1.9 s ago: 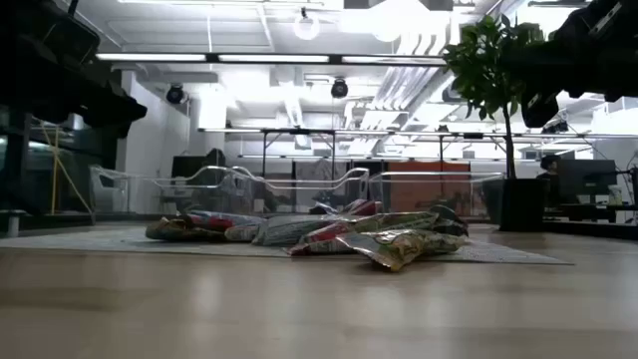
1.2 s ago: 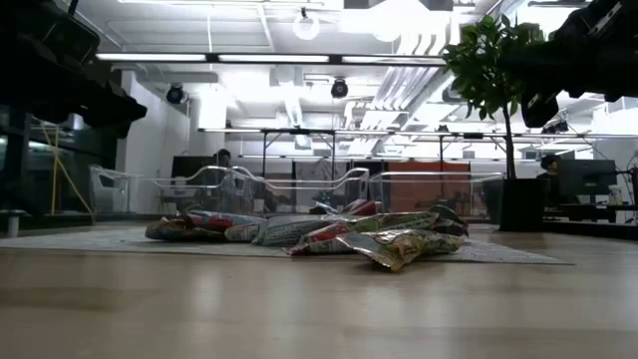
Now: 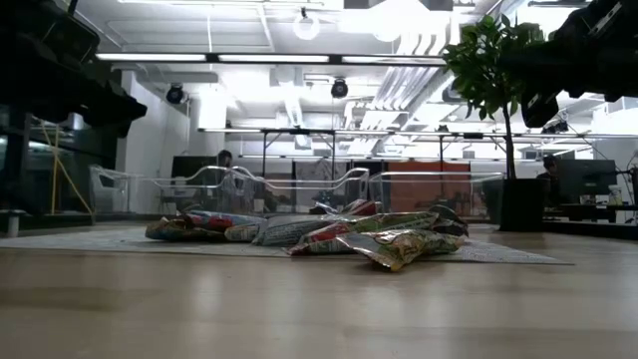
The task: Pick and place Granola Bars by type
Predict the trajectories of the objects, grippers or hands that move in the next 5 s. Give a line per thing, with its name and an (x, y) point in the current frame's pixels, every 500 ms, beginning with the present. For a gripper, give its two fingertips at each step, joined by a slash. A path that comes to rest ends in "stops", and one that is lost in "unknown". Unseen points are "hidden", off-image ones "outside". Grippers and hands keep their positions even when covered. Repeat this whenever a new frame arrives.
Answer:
robot's left gripper: (145, 116)/(103, 95) (154, 118)/(121, 99) (164, 120)/(155, 79) (170, 112)/(163, 71) (172, 108)/(166, 68) (174, 107)/(169, 67) (170, 63)/(173, 39) (172, 118)/(187, 107) (184, 189)/(207, 183) (203, 214)/(224, 206) (204, 234)/(225, 226)
robot's right gripper: (497, 61)/(497, 61) (497, 61)/(497, 61) (497, 61)/(497, 61) (498, 52)/(498, 52) (498, 53)/(498, 53) (496, 55)/(496, 55) (464, 22)/(464, 22) (414, 44)/(414, 44) (446, 72)/(446, 72) stops

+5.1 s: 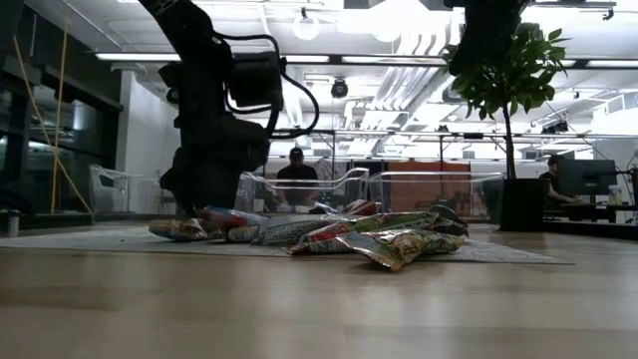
brown-gold granola bar: (187, 229) (187, 229) (198, 185) (192, 184) (181, 195) (169, 206) (169, 214) stops
robot's left gripper: (208, 234)/(229, 224) (208, 238)/(224, 234) (224, 201)/(229, 198) (190, 125)/(196, 123) (161, 161)/(166, 161) (172, 179)/(190, 176) (206, 140)/(225, 126) (235, 61)/(233, 28) (242, 41)/(235, 2) (244, 47)/(238, 10) (244, 49)/(239, 13)
robot's right gripper: (450, 74)/(450, 74) (450, 74)/(450, 74) (450, 74)/(450, 74) (447, 73)/(447, 73) (439, 70)/(439, 70) (438, 69)/(438, 69) (429, 7)/(428, 8) (479, 105)/(437, 126) (418, 224)/(377, 215) (436, 227)/(390, 221) (413, 196)/(370, 195)

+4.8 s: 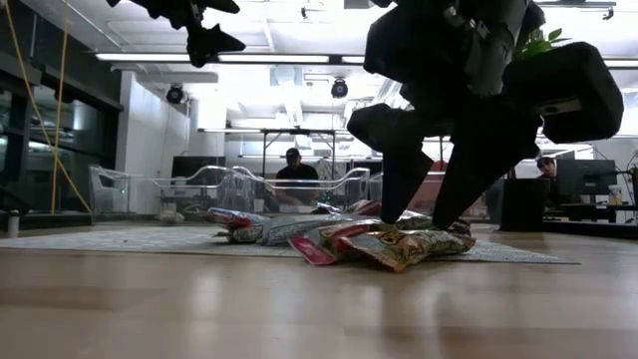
green-gold granola bar: (409, 247) (409, 247) (409, 247) (409, 247) (378, 207) (347, 168) (311, 117) (261, 34) (253, 4) hidden hidden
blue and pink granola bar: (356, 238) (357, 238) (357, 238) (353, 239) (347, 237) (341, 235) stops
robot's left gripper: (244, 48)/(239, 13) (244, 49)/(239, 14) (244, 49)/(239, 14) (243, 50)/(239, 15) (243, 50)/(239, 15) (243, 50)/(239, 15) (244, 53)/(240, 20) (234, 61)/(225, 30) (259, 9)/outside (267, 17)/outside (266, 18)/(263, 5)
robot's right gripper: (438, 226)/(391, 220) (452, 184)/(394, 191) (430, 216)/(382, 213) (426, 268)/(383, 256) (417, 271)/(391, 261) (377, 233)/(363, 229) (283, 104)/(280, 109) (240, 5)/(242, 16) outside outside outside

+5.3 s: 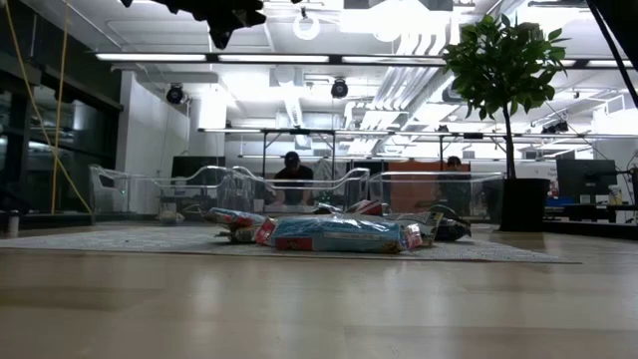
green-gold granola bar: (261, 0) (247, 32) (202, 128) (180, 179) (175, 195) (171, 207) stops
robot's left gripper: (265, 21)/(263, 9) (260, 48)/(263, 40) (193, 147)/(202, 145) (179, 178)/(193, 175) (233, 134)/(245, 106) (239, 68)/(232, 28) (237, 74)/(232, 35) (237, 77)/(233, 39) (237, 80)/(234, 43) stops
robot's right gripper: outside outside (342, 28)/(346, 43) (341, 49)/(343, 66) (358, 49)/(358, 70) (333, 140)/(351, 161) (342, 183)/(365, 202) (344, 194)/(367, 212) (338, 201)/(361, 219) stops

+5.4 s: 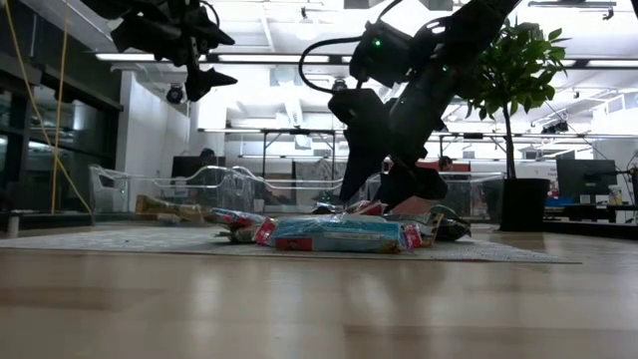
blue and pink granola bar: (239, 219) (239, 219) (239, 219) (239, 219) (239, 219) (239, 219) (235, 221) (228, 224) (222, 227) stops
dark red granola bar: (352, 211) (338, 210) (324, 208) (320, 209) (320, 210) (320, 210) (326, 210) (335, 210) (344, 209) stops
robot's right gripper: (341, 201)/(363, 220) (339, 200)/(355, 215) (319, 182)/(329, 195) (305, 164)/(313, 178) (295, 135)/(294, 147) (293, 119)/(291, 127) (283, 172)/(275, 182) (284, 220)/(277, 225) (292, 224)/(289, 226) (294, 219)/(291, 223) (290, 208)/(285, 210)

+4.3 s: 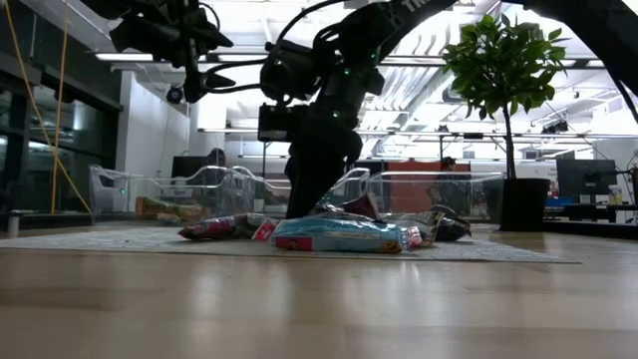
blue and pink granola bar: (337, 235) (337, 235) (337, 235) (337, 235) (333, 236) (324, 237) (315, 238) stops
blue and pink granola bar: (220, 227) (222, 228) (222, 228) (222, 228) (220, 228) (214, 228) (208, 228) stops
silver granola bar: (333, 223) (333, 223) (333, 223) (333, 223) (331, 224) (325, 224) (319, 224) stops
robot's right gripper: (292, 223)/(289, 225) (287, 204)/(284, 209) (289, 207)/(284, 209) (290, 221)/(285, 222) (287, 238)/(284, 239) (283, 237)/(281, 239) (253, 185)/(253, 192) (265, 193)/(263, 198) (269, 213)/(266, 215) (274, 230)/(268, 234) (273, 236)/(270, 235)

